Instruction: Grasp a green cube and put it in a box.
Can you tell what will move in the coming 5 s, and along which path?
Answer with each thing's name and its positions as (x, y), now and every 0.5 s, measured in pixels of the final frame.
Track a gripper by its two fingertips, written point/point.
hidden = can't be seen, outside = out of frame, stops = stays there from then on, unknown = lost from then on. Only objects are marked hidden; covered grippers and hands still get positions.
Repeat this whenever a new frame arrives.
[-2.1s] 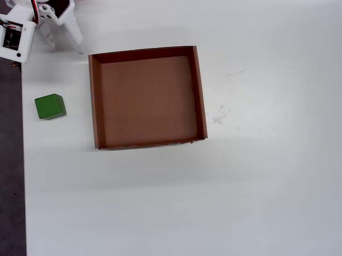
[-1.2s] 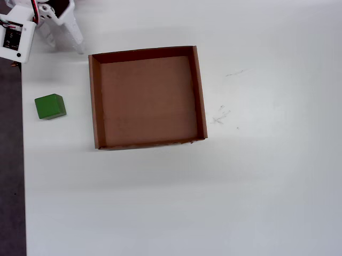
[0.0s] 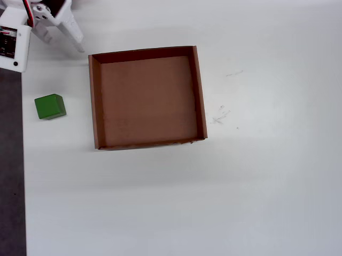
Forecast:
gripper: (43, 48)/(56, 56) (5, 59)/(17, 71) outside/(1, 77) (7, 94)/(21, 102) (16, 102)/(33, 105) (16, 116)/(38, 117) (26, 120)/(47, 121) (34, 117)/(52, 118) (36, 117)/(45, 117) (37, 115)/(44, 115) (40, 98)/(48, 98)

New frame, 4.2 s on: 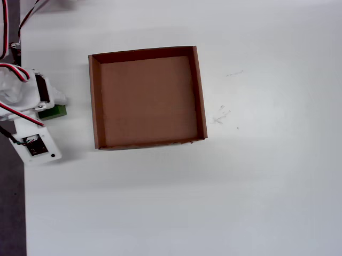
green cube: (51, 107) hidden hidden hidden hidden (119, 87) hidden hidden hidden (119, 89) (119, 89)
gripper: (37, 118)/(44, 118) (32, 107)/(39, 107) (64, 91)/(72, 90) (98, 65)/(104, 63) (104, 81)/(111, 79) (109, 97)/(115, 95) (121, 104)/(127, 102) (123, 104)/(133, 100) (79, 97)/(93, 96) (46, 51)/(58, 56) (50, 42)/(62, 48)

